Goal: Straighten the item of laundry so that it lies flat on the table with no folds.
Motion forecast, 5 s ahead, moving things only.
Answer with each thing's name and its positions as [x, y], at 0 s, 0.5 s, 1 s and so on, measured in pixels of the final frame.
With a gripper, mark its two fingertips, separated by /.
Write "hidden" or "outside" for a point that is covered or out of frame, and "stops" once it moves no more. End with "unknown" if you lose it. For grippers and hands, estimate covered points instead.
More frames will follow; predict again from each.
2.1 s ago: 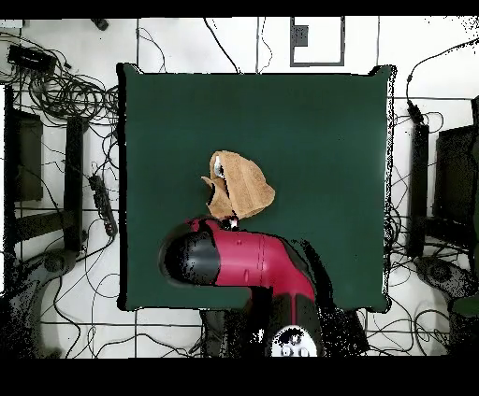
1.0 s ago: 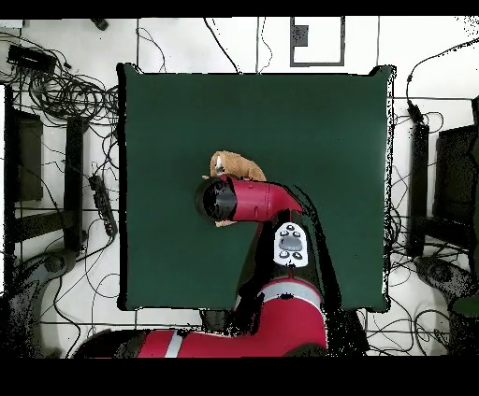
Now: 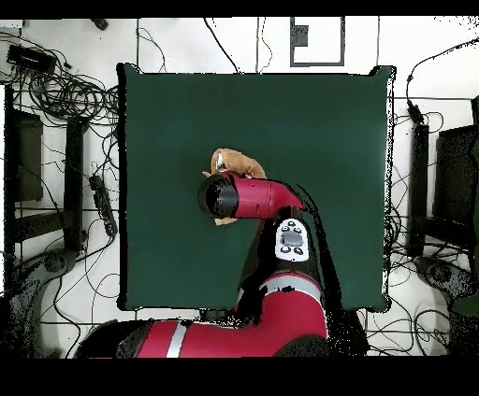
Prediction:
tan towel: [237, 185] [238, 185] [237, 185] [231, 185] [226, 183] [220, 184] [236, 183] [262, 184] stops
gripper: [237, 179]/[247, 178] [245, 177]/[245, 177] [243, 177]/[244, 177] [241, 181]/[241, 181] [244, 191]/[245, 191] [238, 206]/[238, 206] [252, 203]/[269, 205] [258, 199]/[278, 201] [254, 193]/[274, 196] [242, 192]/[260, 192] [244, 186]/[261, 186]

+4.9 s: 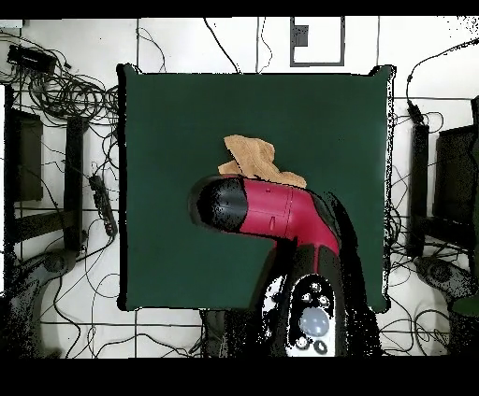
tan towel: [262, 184] [262, 184] [262, 184] [262, 184] [261, 184] [261, 184] [260, 183] [260, 183] [235, 188] [191, 211] [187, 207]
gripper: [243, 187]/[260, 187] [252, 183]/[267, 183] [251, 189]/[266, 189] [246, 195]/[261, 195] [243, 195]/[257, 195] [243, 193]/[257, 193] [246, 192]/[246, 192] [246, 193]/[246, 193] [215, 204]/[215, 204] [175, 218]/[175, 218] [173, 226]/[190, 229]

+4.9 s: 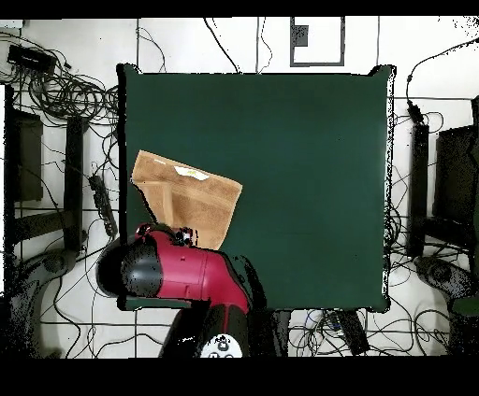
gripper: [170, 224]/[185, 227] [181, 228]/[197, 231] [180, 222]/[196, 226] [186, 196]/[202, 200] [202, 170]/[216, 174] [217, 166]/[231, 170] [229, 177]/[243, 180] [234, 180]/[247, 183] [234, 179]/[247, 183] [235, 180]/[244, 183] [237, 181]/[237, 181]

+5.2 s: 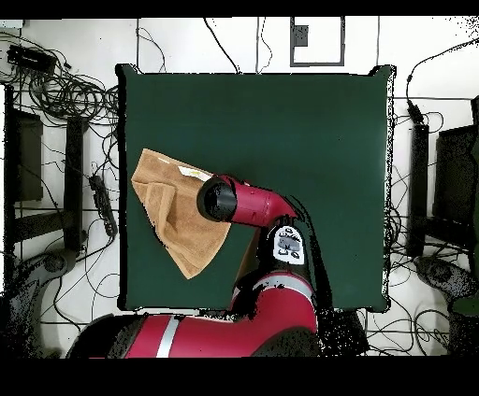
gripper: [237, 181]/[237, 181] [234, 179]/[244, 182] [232, 178]/[246, 182] [234, 175]/[247, 179] [238, 173]/[239, 173] [239, 173]/[239, 173] [237, 171]/[247, 175] [235, 173]/[248, 178] [231, 185]/[243, 190] [227, 199]/[239, 204] [225, 199]/[238, 203]

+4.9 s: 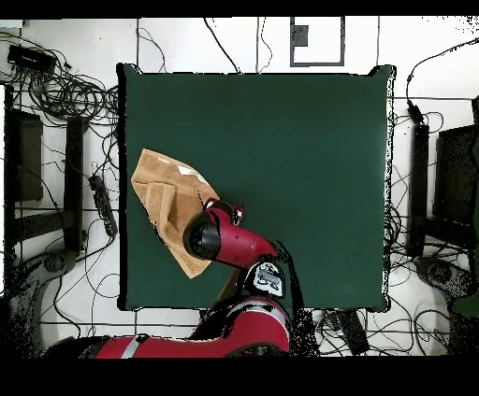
tan towel: [184, 211] [179, 211] [183, 210] [185, 209] [186, 209] [187, 208] [187, 208] [187, 208] [188, 207] [192, 206] [227, 193]
gripper: [226, 199]/[239, 204] [215, 205]/[228, 209] [200, 210]/[214, 214] [210, 210]/[210, 210] [214, 210]/[214, 210] [218, 204]/[230, 207] [218, 202]/[231, 207] [220, 202]/[222, 202] [221, 202]/[221, 202] [225, 202]/[225, 202] [253, 187]/[253, 187]

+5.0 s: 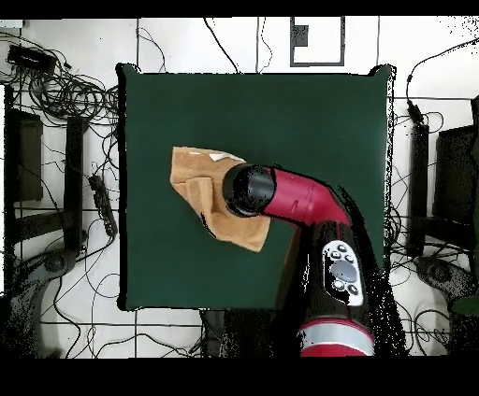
tan towel: [227, 193] [262, 166] [270, 142] [275, 139] stops
gripper: [256, 185]/[256, 185] [287, 152]/[287, 152] [289, 119]/[291, 120] [276, 117]/[291, 121] [272, 121]/[287, 124] [272, 119]/[288, 122] [257, 126]/[273, 128] [257, 130]/[272, 132] [254, 142]/[268, 144] [256, 151]/[266, 153] [260, 151]/[260, 151]

